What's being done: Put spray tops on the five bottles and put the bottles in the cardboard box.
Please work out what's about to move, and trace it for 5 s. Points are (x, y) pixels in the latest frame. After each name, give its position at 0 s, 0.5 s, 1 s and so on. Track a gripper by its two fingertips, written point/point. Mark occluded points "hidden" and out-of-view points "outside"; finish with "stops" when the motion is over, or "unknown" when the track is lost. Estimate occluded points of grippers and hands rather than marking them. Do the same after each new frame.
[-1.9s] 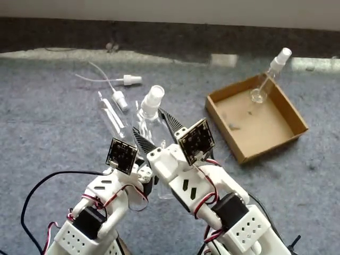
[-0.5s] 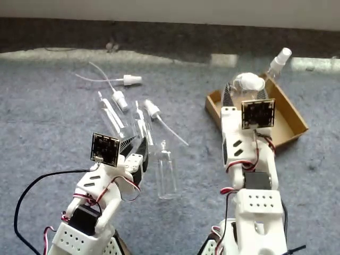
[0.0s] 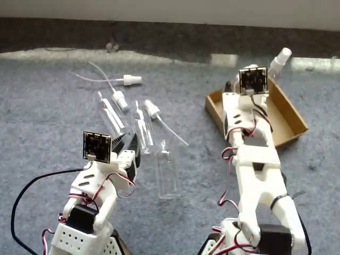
clear bottle with white spray top: (245, 84) (244, 88) (243, 91) (242, 92) (242, 94) (242, 94) (242, 94) (242, 94) (242, 94) hidden (242, 94)
left gripper: (126, 133)/(136, 133) (126, 133)/(136, 133) (126, 133)/(136, 133) (126, 133)/(136, 133) (126, 133)/(136, 133) (126, 133)/(136, 133) (126, 133)/(136, 133) (126, 135)/(136, 135) (111, 133)/(121, 132) (93, 131)/(103, 129) (87, 131)/(97, 128)
right gripper: (228, 81)/(258, 81) (230, 84)/(258, 84) (232, 86)/(260, 85) (233, 86)/(263, 86) (234, 86)/(267, 86) (234, 83)/(270, 84) (234, 80)/(272, 81) (236, 80)/(276, 81) (230, 85)/(262, 84) (210, 98)/(222, 96) (188, 119)/(200, 115)

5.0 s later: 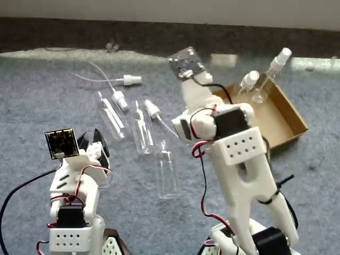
clear plastic bottle: (166, 172) (166, 172) hidden hidden (190, 167) (202, 166) (205, 168) (208, 170) (211, 172) hidden hidden
right gripper: (187, 120)/(198, 116) (163, 147)/(176, 139) (150, 169)/(170, 158) (157, 173)/(178, 160) (174, 174)/(197, 162) (193, 172)/(216, 161) (194, 171)/(218, 161) (192, 167)/(217, 157) (191, 166)/(217, 156) (192, 170)/(218, 158) (193, 171)/(217, 160)

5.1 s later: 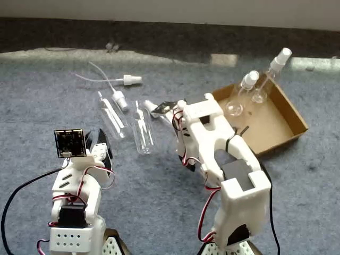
left gripper: (91, 131)/(100, 128) (91, 131)/(100, 128) (91, 131)/(100, 128) (93, 131)/(103, 128) (101, 132)/(110, 130) (95, 134)/(105, 133) (94, 126)/(105, 126) (107, 124)/(118, 126) (121, 114)/(137, 117) (134, 106)/(155, 110) (143, 102)/(168, 105)
right gripper: (193, 171)/(217, 160) (195, 166)/(219, 155) (196, 159)/(221, 149) (194, 149)/(222, 138) (190, 145)/(217, 135) (189, 145)/(216, 138) (192, 146)/(219, 139) stops

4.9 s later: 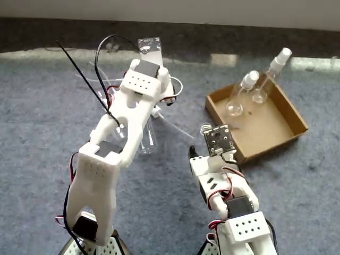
clear plastic bottle: (206, 145) (206, 145) (206, 145) (206, 145) (206, 144) (205, 143) (191, 141) (179, 143) (172, 146) (169, 147) (169, 147)
white spray top with tube: (163, 116) (162, 118) (162, 118) (155, 121) (155, 116) (157, 87) (154, 69) (146, 78) (137, 101) (142, 114) (155, 84)
clear plastic bottle: (145, 129) (140, 131) (139, 131) stops
left gripper: (143, 101)/(169, 105) (140, 108)/(166, 105) (140, 110)/(166, 107) (143, 111)/(156, 109) (146, 104)/(157, 102) (150, 64)/(161, 64) (147, 41)/(161, 41) (142, 47)/(157, 48) (136, 69)/(152, 71) (138, 87)/(156, 89) (144, 62)/(163, 65)
right gripper: (192, 146)/(219, 139) (192, 146)/(219, 139) (192, 146)/(219, 139) (192, 146)/(219, 139) (192, 145)/(219, 138) (191, 143)/(218, 137) (177, 141)/(203, 132) (165, 144)/(190, 132) (158, 148)/(182, 135) (155, 150)/(179, 136) (155, 150)/(179, 136)

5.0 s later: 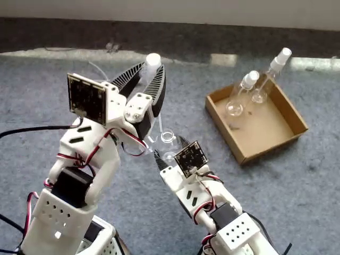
clear plastic bottle: (169, 147) (169, 147) (169, 148) (169, 148) (172, 147) (174, 146) (192, 140) (203, 131) (189, 120) (156, 131) (146, 134)
white spray top with tube: (155, 84) (164, 109) (163, 133) (165, 137) (168, 135) (172, 134) (194, 125) (206, 116) (193, 105) (160, 118) (160, 136)
left gripper: (144, 62)/(163, 65) (154, 90)/(172, 95) (154, 118)/(169, 123) (157, 124)/(172, 128) (157, 129)/(177, 143) (157, 134)/(181, 159) (150, 143)/(181, 160) (152, 149)/(160, 152) (153, 150)/(162, 154) (153, 150)/(162, 154) (139, 141)/(148, 143)
right gripper: (155, 150)/(179, 136) (155, 150)/(179, 136) (155, 150)/(178, 136) (155, 150)/(178, 134) (158, 148)/(181, 133) (161, 146)/(185, 132) (178, 137)/(206, 131) (187, 125)/(217, 122) (171, 116)/(203, 110) (139, 132)/(171, 118) (135, 138)/(160, 120)

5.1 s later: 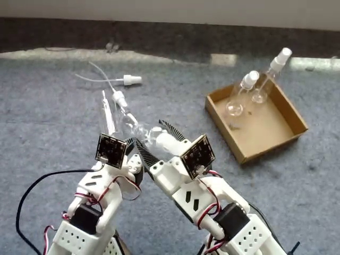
clear plastic bottle: (146, 134) (212, 117) (258, 115) (278, 109) hidden hidden hidden hidden hidden hidden hidden
white spray top with tube: (161, 140) (216, 122) hidden hidden hidden hidden hidden hidden hidden hidden hidden
left gripper: (135, 138)/(145, 140) (135, 129)/(144, 130) (135, 129)/(144, 130) (135, 130)/(144, 131) (135, 130)/(144, 131) (135, 130)/(144, 131) (135, 130)/(144, 131) (135, 130)/(144, 131) (135, 130)/(144, 131) (135, 130)/(144, 131) (118, 127)/(127, 127)
right gripper: (135, 139)/(159, 121) (195, 115)/(227, 110) (245, 110)/(274, 112) (264, 107)/(292, 112) (264, 103)/(291, 108) (265, 101)/(290, 106) (264, 100)/(290, 106) (264, 100)/(289, 106) (263, 102)/(291, 109) (266, 96)/(295, 103) (264, 91)/(294, 98)

